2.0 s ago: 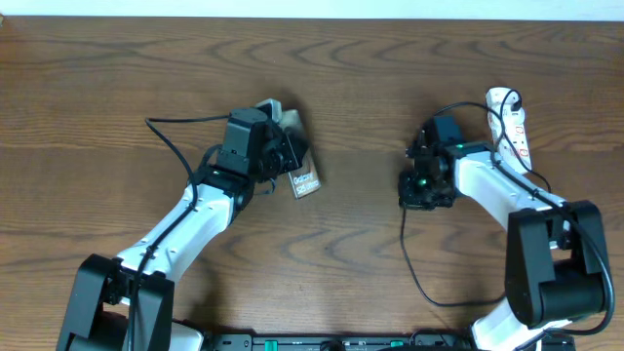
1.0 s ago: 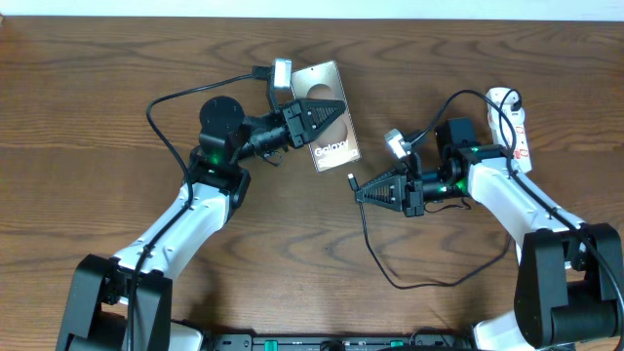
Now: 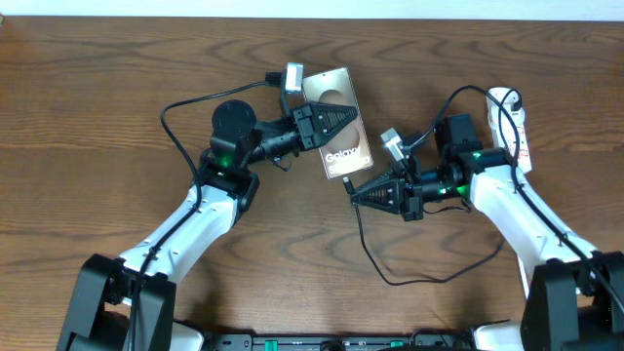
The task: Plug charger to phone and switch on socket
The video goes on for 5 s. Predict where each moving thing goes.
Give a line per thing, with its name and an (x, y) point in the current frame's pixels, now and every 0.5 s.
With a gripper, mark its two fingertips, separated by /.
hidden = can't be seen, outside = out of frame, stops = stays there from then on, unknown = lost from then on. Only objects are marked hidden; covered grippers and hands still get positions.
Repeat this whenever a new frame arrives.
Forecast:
black charger cable plug: (348, 185) (354, 181) (357, 178) stops
robot's right gripper: (353, 196)/(353, 196) (360, 191)/(360, 191) (362, 190)/(362, 190) (365, 187)/(365, 187) stops

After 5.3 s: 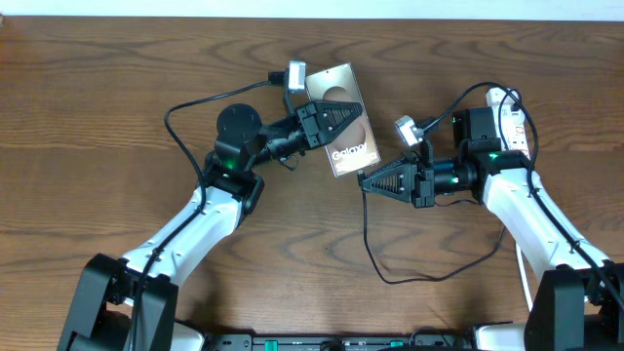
Galaxy phone: (343, 120) (341, 119) (339, 118) (339, 118) (339, 119) (340, 119) (342, 120) (343, 120) (327, 140) (306, 166) (301, 171)
black charger cable plug: (361, 178) (358, 180) (356, 181) (356, 181) (358, 178) (358, 178) (359, 179) (359, 179) (378, 185) (409, 191) (412, 192)
robot's left gripper: (361, 108)/(361, 108) (365, 113)/(366, 113) (363, 108)/(363, 108) (355, 104)/(356, 104) (357, 107)/(357, 107) (358, 108)/(358, 108) (359, 108)/(360, 108) (362, 109)/(362, 109) (353, 116)/(354, 116) (316, 159)/(317, 159) (308, 165)/(310, 165)
robot's right gripper: (365, 182)/(365, 182) (365, 182)/(365, 182) (359, 187)/(359, 187) (362, 184)/(362, 184) (362, 183)/(362, 183) (362, 182)/(362, 182) (362, 182)/(362, 182) (361, 178)/(361, 178) (362, 180)/(362, 180) (407, 191)/(407, 191) (421, 195)/(421, 195)

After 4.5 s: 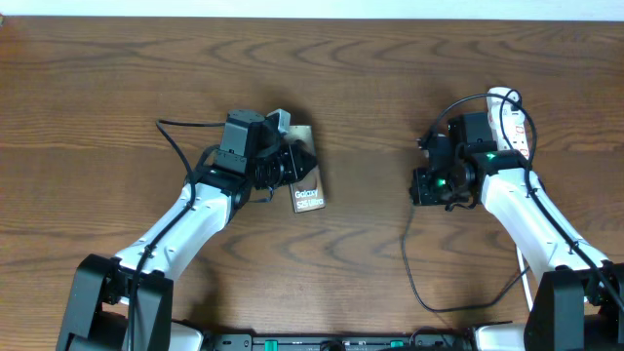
Galaxy phone: (304, 169) (301, 171) (298, 173) (298, 173) (298, 173) (298, 173) (311, 151) (321, 131) (329, 114) (333, 117) (336, 120)
black charger cable plug: (413, 191) (411, 192) (409, 192) (409, 192) (409, 192) (409, 192) (397, 189) (380, 182) (364, 175) (359, 177) (355, 179)
robot's left gripper: (314, 161)/(316, 160) (308, 165)/(310, 165) (308, 165)/(309, 164) (308, 165)/(309, 165) (308, 165)/(309, 165) (308, 165)/(309, 165) (319, 145)/(321, 145) (343, 106)/(344, 106) (345, 101)/(346, 101) (349, 104)/(349, 104) (354, 108)/(354, 107)
robot's right gripper: (411, 191)/(411, 191) (420, 195)/(420, 195) (407, 201)/(429, 201) (400, 205)/(417, 206) (407, 213)/(409, 214) (404, 213)/(409, 214) (397, 208)/(397, 208) (374, 193)/(374, 193) (367, 191)/(367, 191) (359, 194)/(359, 194) (359, 193)/(359, 193)

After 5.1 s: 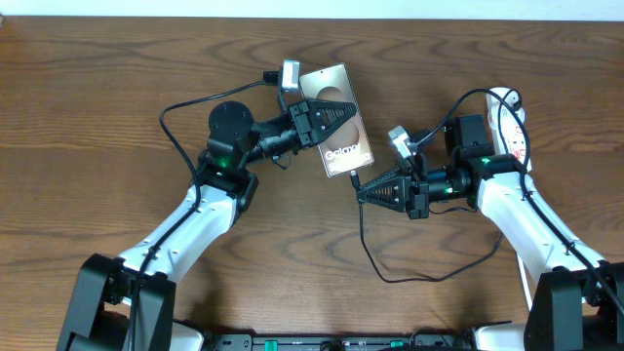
Galaxy phone: (336, 120) (336, 119) (335, 118) (334, 117) (333, 116) (326, 121) (321, 153) (335, 176) (319, 181) (289, 185) (284, 185)
black charger cable plug: (355, 179) (354, 178) (353, 176) (353, 175) (352, 175) (351, 174) (350, 173) (346, 170) (346, 163) (351, 157) (351, 157)
robot's left gripper: (354, 108)/(354, 108) (355, 109)/(355, 109) (352, 106)/(353, 106) (352, 105)/(353, 105) (353, 106)/(353, 106) (335, 105)/(336, 104) (327, 152)/(328, 152) (352, 171)/(353, 171) (326, 174)/(327, 174) (286, 175)/(288, 175) (283, 176)/(285, 176)
robot's right gripper: (359, 193)/(359, 193) (359, 192)/(359, 192) (358, 185)/(358, 185) (358, 184)/(358, 184) (358, 184)/(358, 184) (358, 183)/(358, 183) (357, 181)/(357, 181) (345, 180)/(345, 180) (354, 188)/(360, 185) (365, 185)/(388, 184) (343, 183)/(361, 181)

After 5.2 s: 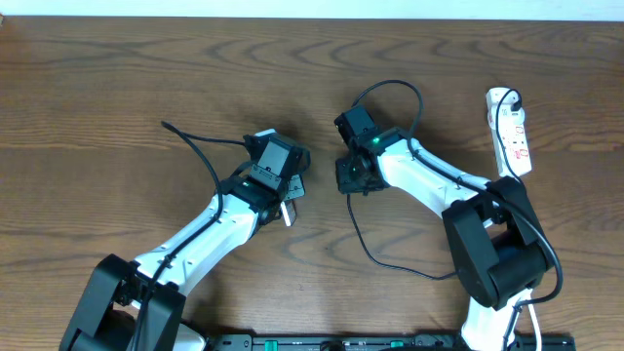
Galaxy phone: (284, 185) (284, 185) (288, 175) (308, 170) (314, 155) (296, 112) (305, 103) (307, 99) stops
black charger cable plug: (351, 157) (345, 159) (338, 159) (343, 132) (346, 115) (351, 133) (337, 155) stops
robot's left gripper: (283, 176)/(285, 176) (283, 176)/(285, 176) (287, 169)/(289, 169) (328, 160)/(329, 160) (334, 154)/(335, 154) (310, 96)/(310, 96) (321, 88)/(322, 87) stops
robot's right gripper: (342, 184)/(358, 183) (340, 189)/(343, 189) (342, 187)/(342, 187) (354, 159)/(354, 159) (355, 150)/(355, 150) (361, 172)/(361, 172) (347, 195)/(347, 195) (347, 195)/(347, 195) (347, 194)/(347, 194) (349, 192)/(349, 192) (351, 190)/(351, 190)

